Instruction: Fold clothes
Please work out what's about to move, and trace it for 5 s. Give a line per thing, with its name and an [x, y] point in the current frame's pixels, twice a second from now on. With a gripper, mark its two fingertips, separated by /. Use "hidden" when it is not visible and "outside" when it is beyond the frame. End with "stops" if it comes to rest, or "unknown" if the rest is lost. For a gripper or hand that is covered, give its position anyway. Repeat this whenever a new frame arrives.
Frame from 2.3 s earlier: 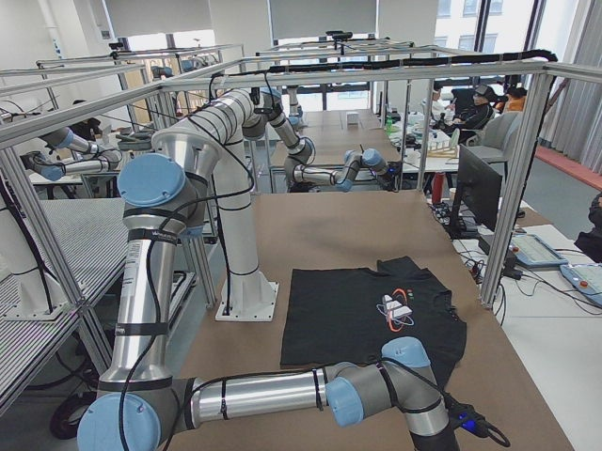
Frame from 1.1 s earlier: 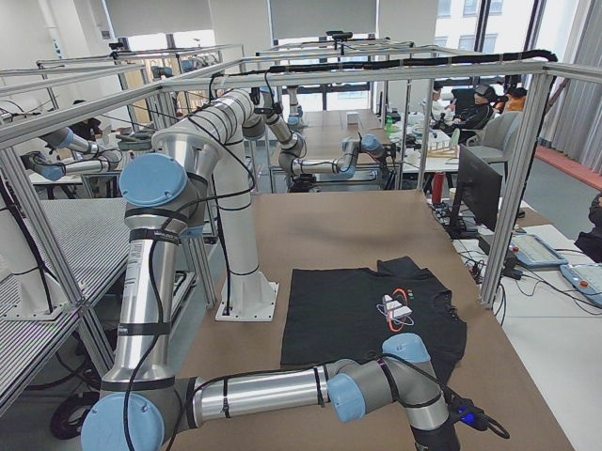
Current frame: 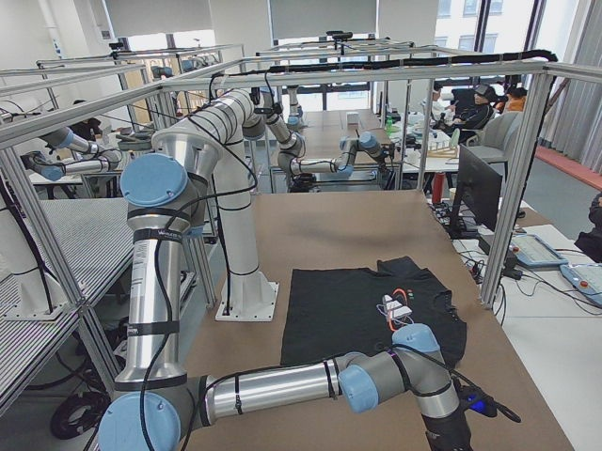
left gripper: [385, 179]/[388, 179] [390, 194]/[393, 193] [394, 209]/[398, 208] [399, 224]/[403, 222] [406, 231]/[410, 229] [413, 238]/[417, 236] stops
right gripper: outside outside outside [479, 435]/[488, 429] [467, 422]/[475, 418] [454, 409]/[461, 405] [446, 407]/[453, 404] [439, 406]/[445, 403] [436, 403]/[442, 400] [433, 399]/[439, 397] [433, 392]/[436, 391]

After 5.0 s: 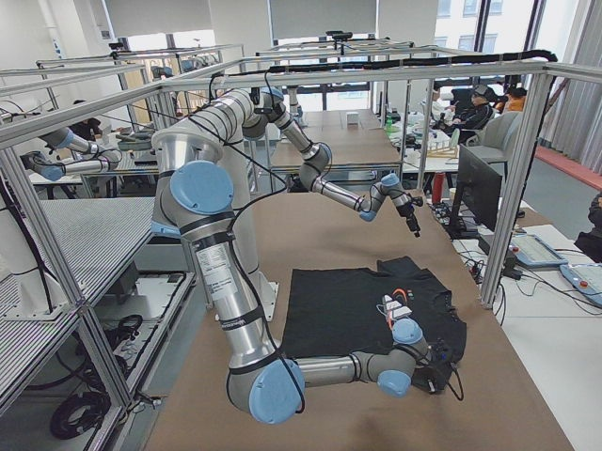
left gripper: [416, 238]/[420, 236] [417, 238]/[421, 236] [418, 238]/[421, 236] [418, 238]/[422, 236] [419, 238]/[423, 236] [419, 238]/[423, 236] [416, 240]/[419, 238] [410, 244]/[414, 242] [402, 255]/[405, 253] [400, 259]/[404, 257] [402, 260]/[406, 258]
right gripper: [433, 393]/[435, 391] [435, 368]/[438, 366] [434, 340]/[437, 338] [427, 324]/[430, 322] [419, 319]/[423, 317] [416, 319]/[421, 316] [423, 320]/[428, 317] [431, 322]/[437, 319] [434, 326]/[439, 324] [434, 330]/[439, 327] [434, 333]/[439, 330]

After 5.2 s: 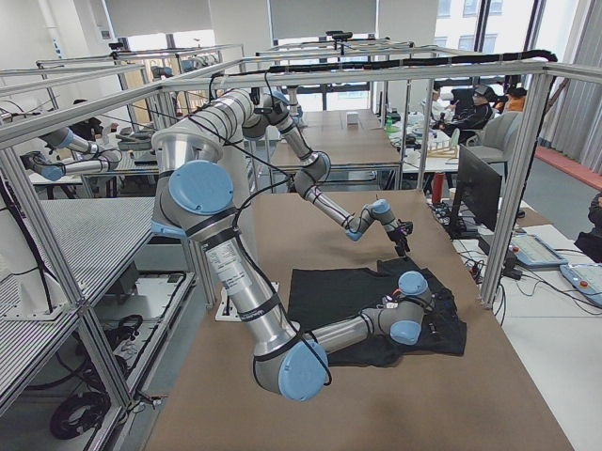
left gripper: [403, 260]/[406, 258] [403, 261]/[406, 259] [403, 261]/[406, 260] [405, 265]/[408, 264] [407, 271]/[410, 270] [407, 273]/[410, 272] [402, 265]/[405, 263] [397, 256]/[401, 255] [390, 248]/[393, 247] [365, 244]/[370, 243] [341, 241]/[346, 240]
right gripper: [434, 335]/[439, 332] [433, 335]/[439, 332] [433, 336]/[438, 333] [433, 337]/[439, 334] [433, 337]/[439, 334] [432, 337]/[438, 334] [426, 334]/[431, 331] [419, 331]/[425, 328] [410, 330]/[415, 327] [382, 340]/[388, 337] [354, 350]/[360, 347]

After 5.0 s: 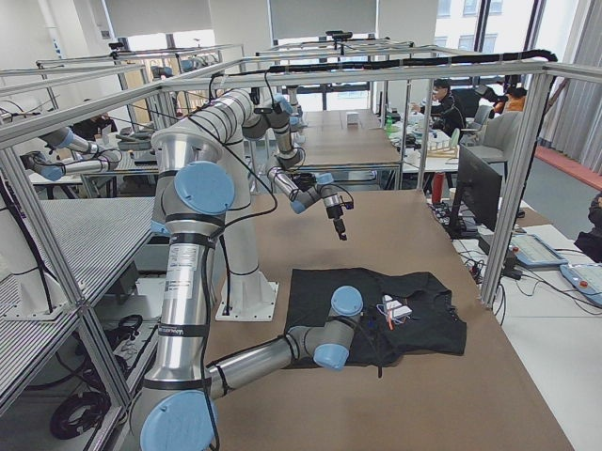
left gripper: [341, 241]/[346, 240] [334, 241]/[338, 240] [326, 242]/[329, 241] [325, 242]/[329, 241] [325, 242]/[329, 241] [325, 242]/[329, 241] [320, 246]/[324, 245] [310, 254]/[315, 253] [301, 262]/[305, 260] [295, 267]/[299, 266] [293, 271]/[296, 270]
right gripper: [355, 350]/[360, 347] [330, 357]/[336, 355] [305, 365]/[311, 363] [296, 372]/[302, 369] [292, 370]/[297, 367] [288, 368]/[293, 365] stops

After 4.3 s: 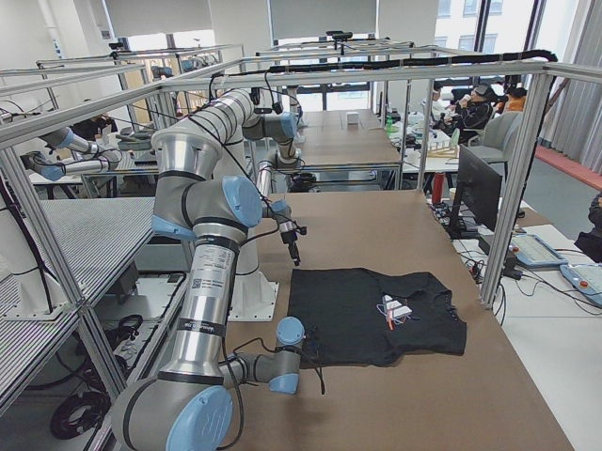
black printed T-shirt: [372, 317] [372, 317] [371, 316] [364, 313] [357, 309] [350, 306] [343, 305] [336, 304] [348, 309] [352, 309] [355, 308]
left gripper: [295, 266]/[300, 264] [294, 269]/[298, 268] [292, 271]/[295, 270] [291, 258]/[293, 257] [289, 245]/[291, 245] [288, 234]/[290, 234] [289, 229]/[291, 229] [290, 223]/[292, 223] [315, 238]/[317, 237] [332, 241]/[334, 240] [348, 242]/[349, 241]
right gripper: [288, 366]/[291, 365] [288, 366]/[291, 365] [288, 366]/[291, 364] [287, 356]/[290, 354] [287, 347]/[290, 345] [288, 337]/[291, 335] [293, 323]/[296, 322] [298, 310]/[300, 308] [339, 327]/[342, 325] [362, 336]/[365, 334] [383, 343]/[386, 341]

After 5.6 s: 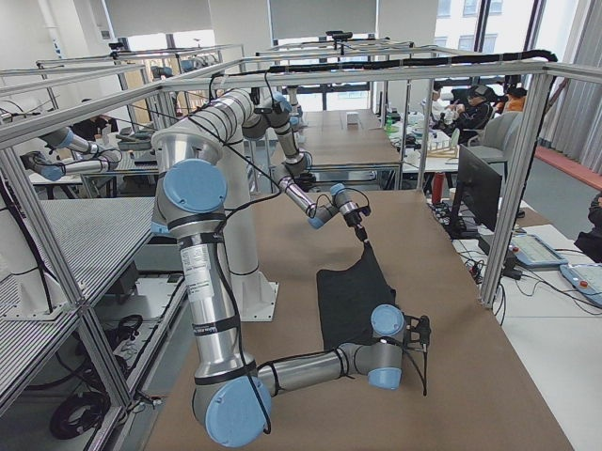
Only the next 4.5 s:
black printed T-shirt: [359, 307] [362, 313] [364, 319] stops
left gripper: [366, 243]/[368, 242] [371, 245]/[374, 243] [375, 247]/[380, 243] [379, 245]/[385, 241] [382, 241]/[389, 238] stops
right gripper: [407, 351]/[410, 350] [407, 351]/[411, 348] [407, 351]/[412, 347] [394, 358]/[400, 354] [374, 370]/[380, 367] [355, 375]/[362, 372] [338, 372]/[345, 369] [331, 370]/[337, 367] [330, 367]/[335, 365] [329, 365]/[333, 364]

